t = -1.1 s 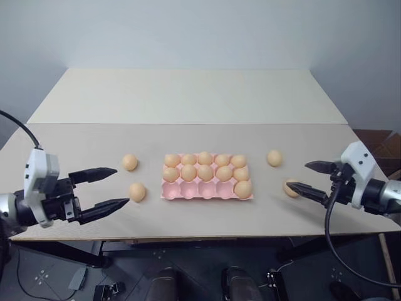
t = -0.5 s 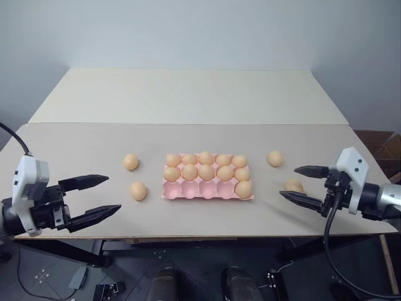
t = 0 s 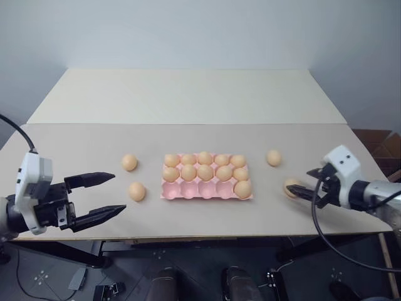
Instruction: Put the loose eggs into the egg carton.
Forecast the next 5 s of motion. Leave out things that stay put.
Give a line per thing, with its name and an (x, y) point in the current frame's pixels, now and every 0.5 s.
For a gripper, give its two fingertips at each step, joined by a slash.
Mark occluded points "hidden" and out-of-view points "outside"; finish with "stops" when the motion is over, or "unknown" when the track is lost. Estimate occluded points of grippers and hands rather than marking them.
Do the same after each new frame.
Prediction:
light brown egg: (293, 188) (294, 186) (259, 163) (224, 187) (226, 189) (224, 188) (222, 188) (222, 188) (222, 188) hidden (222, 188)
light brown egg: (274, 158) (274, 158) hidden (273, 158) (274, 159) (272, 157) (269, 156) (259, 155) (215, 164) (203, 187) (204, 189)
left gripper: (115, 176)/(127, 206) (118, 177)/(128, 208) (117, 175)/(128, 206) (116, 175)/(128, 205) (113, 176)/(126, 206) (110, 178)/(124, 206) (107, 180)/(122, 206) (109, 181)/(123, 208) (111, 175)/(125, 204) (111, 175)/(125, 203) (98, 180)/(114, 203)
right gripper: (306, 172)/(286, 187) (300, 177)/(281, 186) (263, 158)/(244, 168) (237, 174)/(221, 186) (276, 164)/(259, 182) (277, 156)/(260, 169) (277, 149)/(261, 158) (265, 150)/(250, 156) (221, 158)/(204, 169) (219, 171)/(202, 185) (262, 152)/(249, 177)

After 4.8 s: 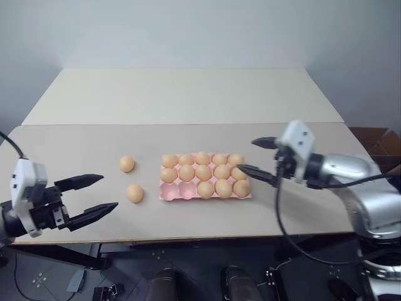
light brown egg: (135, 193) (131, 194) (140, 187) (148, 179) (171, 176) (185, 187) stops
left gripper: (104, 177)/(118, 203) (89, 184)/(107, 203) (112, 177)/(130, 194) (136, 170)/(152, 185) (169, 166)/(185, 180) (182, 170)/(196, 192) (105, 174)/(122, 197) (84, 182)/(104, 204) (84, 160)/(110, 170) (108, 161)/(132, 162) (121, 160)/(139, 161)
right gripper: (251, 142)/(236, 166) (277, 168)/(268, 193) (274, 164)/(264, 189) (271, 161)/(259, 185) (268, 156)/(256, 181) (269, 156)/(255, 180) (268, 159)/(256, 184) (268, 165)/(258, 189) (269, 164)/(259, 188) (267, 161)/(257, 185) (266, 159)/(255, 184)

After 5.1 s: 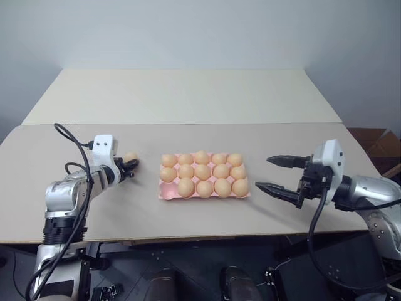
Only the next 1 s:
light brown egg: (130, 161) (154, 165) (167, 189)
left gripper: (123, 159)/(139, 161) (149, 161)/(163, 169) (165, 176)/(179, 196)

